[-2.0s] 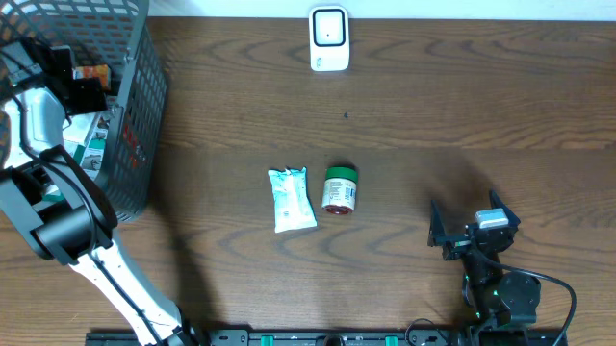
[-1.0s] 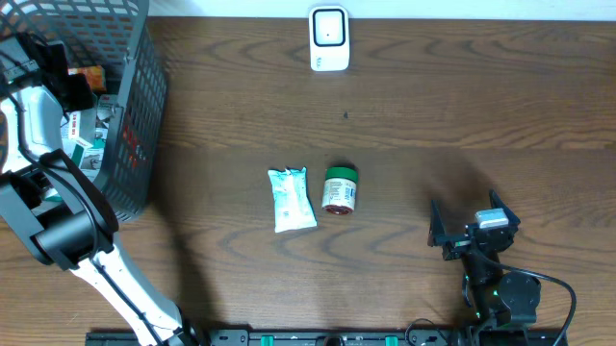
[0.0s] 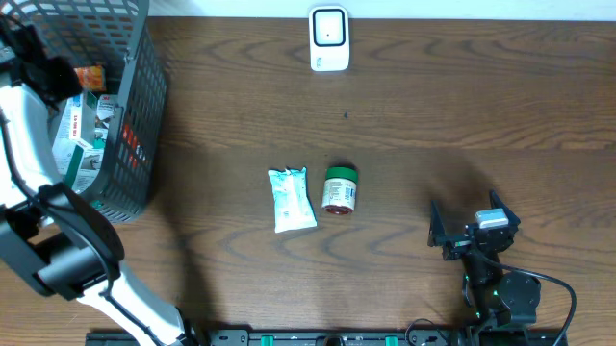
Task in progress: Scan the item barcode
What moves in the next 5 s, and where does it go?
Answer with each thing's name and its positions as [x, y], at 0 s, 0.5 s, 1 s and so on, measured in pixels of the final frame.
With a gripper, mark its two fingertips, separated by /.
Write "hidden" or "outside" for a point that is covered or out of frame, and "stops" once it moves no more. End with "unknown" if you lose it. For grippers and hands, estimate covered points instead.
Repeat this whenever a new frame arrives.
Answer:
white Panadol box: [83, 119] [83, 119] [83, 119] [83, 119] [83, 119] [91, 118] [99, 117] [99, 117] [101, 112] [102, 108] hidden
red stick sachet: [132, 144] [132, 144] [132, 144] [132, 144] [132, 144] [132, 144] [132, 144] [132, 144] [134, 130] [136, 122] [146, 115]
robot's left gripper: [57, 87]/[74, 80] [91, 101]/[100, 97] [44, 116]/[52, 110] [64, 110]/[72, 104] [52, 112]/[55, 110] [84, 118]/[86, 116] [90, 118]/[112, 101] [85, 123]/[109, 105] [107, 132]/[124, 117] [108, 127]/[124, 112] [123, 113]/[132, 106]

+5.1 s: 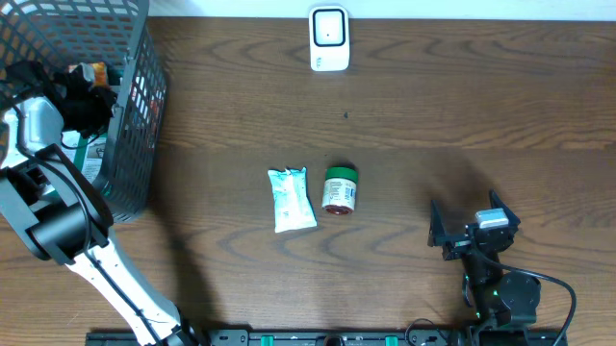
grey plastic basket: [77, 108] [77, 108] [80, 107] [83, 106] [84, 105] [87, 105] [86, 105] [77, 106] [67, 108] [64, 109] [60, 111]
green and white 3M packet: [84, 138] [84, 138] [87, 138] [90, 138] [94, 138] [99, 137] [99, 136] [91, 136] [82, 136] [78, 136] [75, 135]
red stick sachet: [149, 113] [149, 113] [154, 111] [159, 108] [161, 108] [164, 108] [162, 107] [146, 101] [129, 96] [125, 113] [120, 130]
small orange pack: [89, 74] [89, 74] [94, 73] [101, 72] [106, 72] [112, 71] [111, 71] [95, 73] [78, 75] hidden hidden
robot's left gripper: [126, 112]/[134, 105] [130, 113]/[139, 106] [144, 105]/[146, 104] [124, 97]/[137, 87] [120, 103]/[144, 90] [156, 101]/[168, 91] [160, 101]/[164, 96] [152, 90]/[153, 89] [115, 85]/[115, 83] [29, 49]/[31, 46] [115, 40]/[121, 39]

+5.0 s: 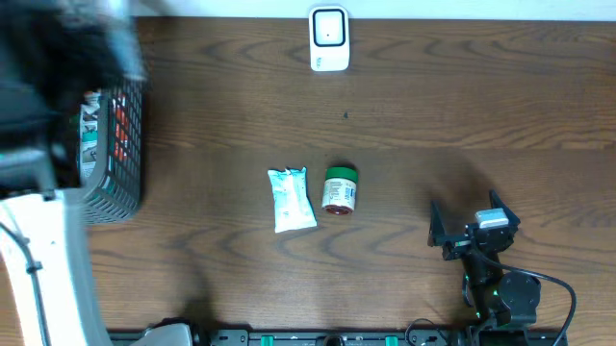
white Panadol box: [123, 46] [224, 110] [256, 136] [244, 142] [244, 142] [244, 142] [244, 142] [244, 141] [246, 142] stops
robot's left gripper: [115, 40]/[121, 39] [233, 97]/[238, 97] [237, 117]/[251, 119] [245, 118]/[250, 119] [228, 132]/[229, 131] [244, 129]/[245, 129] [240, 128]/[241, 127] [251, 135]/[251, 135] [248, 129]/[248, 128] [259, 154]/[259, 154] [263, 149]/[264, 148]

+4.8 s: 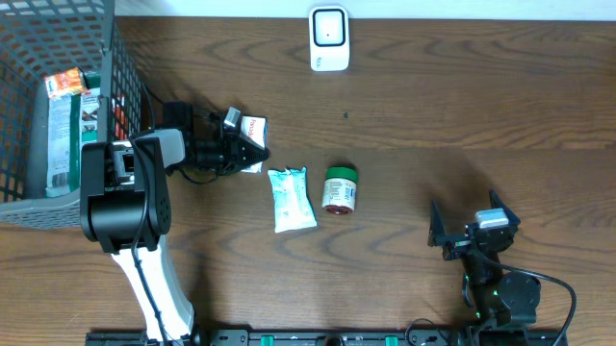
robot's left gripper: [267, 156]/[267, 156] [253, 118]/[254, 118] [255, 131]/[256, 131] [249, 112]/[250, 111] [256, 132]/[257, 132] [247, 95]/[248, 94] [15, 69]/[52, 41] [9, 116]/[47, 86] [59, 142]/[96, 123] [77, 151]/[113, 134] [70, 124]/[103, 100]

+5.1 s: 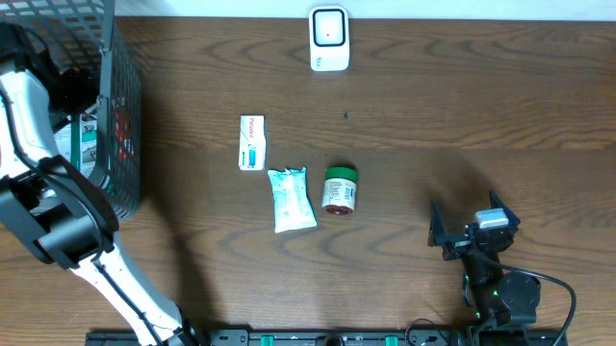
green and white 3M packet: [75, 135] [76, 135] [76, 135] [74, 137] [70, 142] [67, 147] [77, 128] [97, 93] [143, 108] [196, 134] [248, 161]
red stick sachet: [120, 130] [116, 134] [108, 140] [102, 147] [96, 155] [91, 163] [103, 156] [128, 140] [169, 147] [215, 161] [260, 174]
robot's left gripper: [71, 120]/[104, 96] [90, 136]/[124, 119] [77, 139]/[111, 123] [64, 142]/[102, 126] [58, 150]/[90, 138] [75, 151]/[77, 151] [37, 102]/[39, 100] [60, 72]/[62, 71] [254, 142]/[256, 142] [245, 150]/[282, 145] [150, 94]/[193, 77]

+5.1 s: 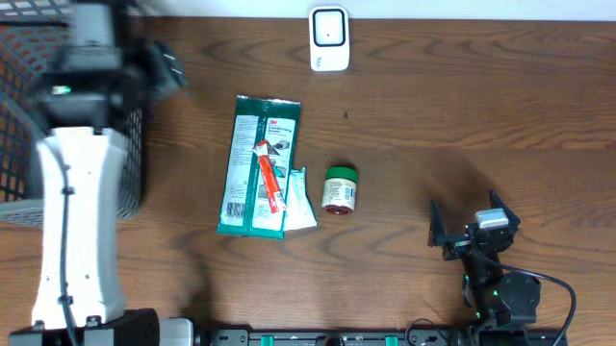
small orange pack: hidden hidden hidden [93, 125] [96, 130] [98, 135] [98, 139] [99, 142] [94, 137] [185, 129] [275, 120]
robot's left gripper: [118, 83]/[161, 62] [10, 82]/[47, 50] [70, 96]/[109, 79] [82, 121]/[105, 109] [66, 139]/[96, 117] [93, 120]/[124, 106] [100, 119]/[130, 113] [106, 130]/[130, 126] [99, 120]/[102, 119] [48, 60]/[52, 57] [293, 89]/[296, 88]

